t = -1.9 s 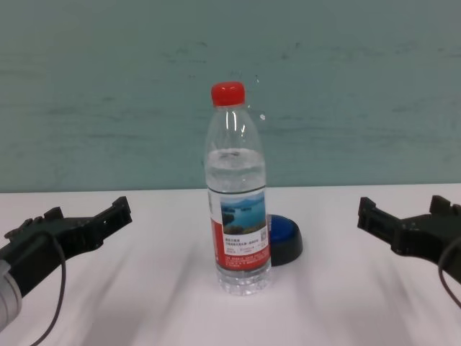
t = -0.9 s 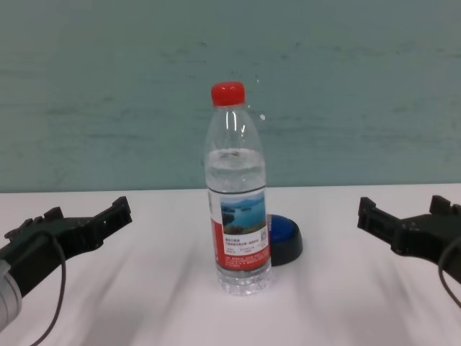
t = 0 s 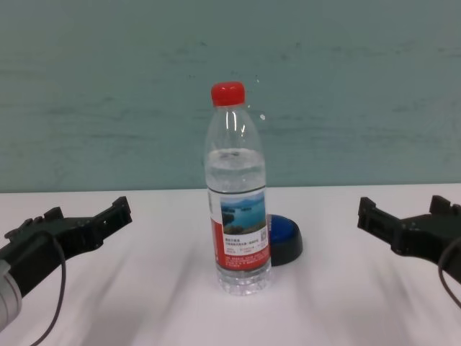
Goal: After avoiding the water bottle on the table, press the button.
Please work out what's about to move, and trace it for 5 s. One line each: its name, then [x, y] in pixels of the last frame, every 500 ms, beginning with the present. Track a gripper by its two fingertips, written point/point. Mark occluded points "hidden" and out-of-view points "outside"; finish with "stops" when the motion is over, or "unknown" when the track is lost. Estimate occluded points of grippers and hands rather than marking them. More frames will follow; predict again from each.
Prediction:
robot's left gripper: [36, 192]/[102, 198] outside/[67, 200] outside/[44, 200] [7, 158]/[82, 187] [83, 159]/[150, 194] [117, 178]/[179, 214] [123, 186]/[182, 221] [131, 186]/[188, 219] [143, 179]/[200, 213] [139, 180]/[197, 213] [90, 188]/[150, 222]

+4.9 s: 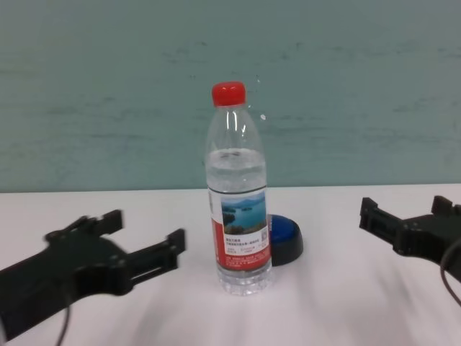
robot's left gripper: [103, 187]/[162, 220] [29, 182]/[90, 218] outside/[49, 192] [27, 116]/[80, 151] [72, 92]/[118, 125] [109, 80]/[152, 111] [144, 82]/[185, 113] [153, 99]/[194, 131] [150, 119]/[192, 151] [143, 139]/[184, 171] [138, 149]/[180, 181]

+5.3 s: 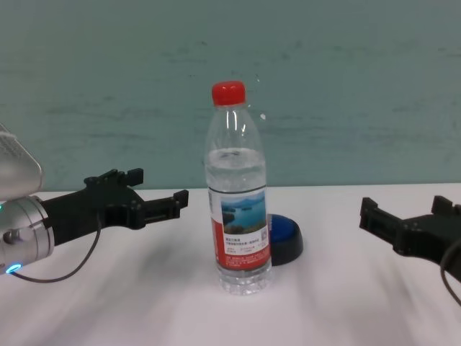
robot's left gripper: [139, 150]/[180, 183] [136, 151]/[178, 184] [117, 154]/[158, 190] [97, 147]/[136, 185] [110, 132]/[148, 171] [115, 130]/[152, 169] [68, 142]/[109, 184] [12, 161]/[61, 207] outside/[60, 209] [52, 156]/[119, 203] [98, 160]/[168, 201]

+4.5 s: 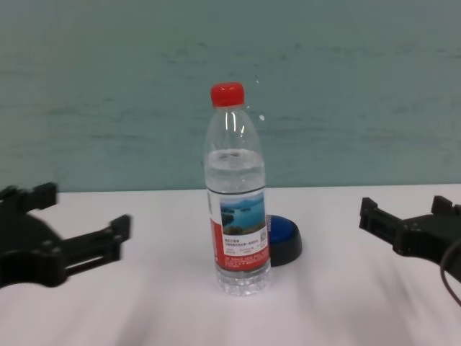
robot's left gripper: [52, 156]/[119, 203] [98, 160]/[168, 201] [108, 184]/[179, 222] [98, 205]/[166, 239] [108, 209]/[173, 243] [123, 205]/[186, 242] stops
robot's right gripper: [358, 214]/[425, 212] [358, 214]/[425, 212] [358, 214]/[425, 212] [358, 214]/[425, 212] [358, 214]/[425, 212] [358, 214]/[425, 212] [358, 214]/[425, 212] [358, 214]/[425, 212] [359, 213]/[425, 211] [362, 190]/[428, 187] [365, 145]/[430, 135]

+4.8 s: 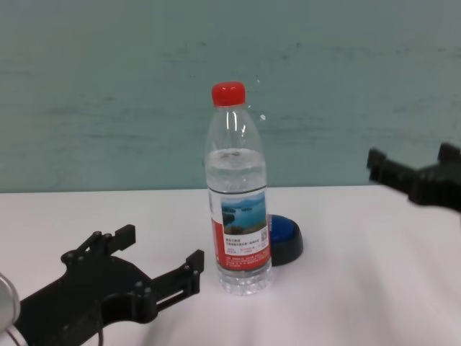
robot's right gripper: [365, 163]/[430, 156] [362, 136]/[425, 120] [366, 178]/[422, 153] [385, 220]/[437, 194] [384, 231]/[435, 203] [371, 244]/[420, 212] [367, 260]/[414, 222] [374, 261]/[421, 223] [377, 263]/[424, 225] [369, 255]/[416, 217] [343, 218]/[389, 184]

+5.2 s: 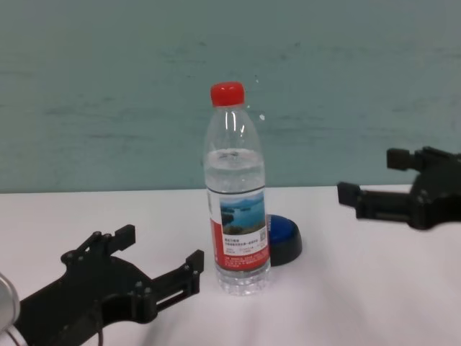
robot's right gripper: [332, 203]/[377, 171] [310, 184]/[352, 155] [306, 179]/[346, 154] [310, 183]/[350, 163] [313, 200]/[352, 181] [319, 205]/[358, 187] [311, 194]/[349, 176] [297, 191]/[335, 174] [291, 198]/[328, 181] [282, 211]/[318, 193] [275, 223]/[311, 205]

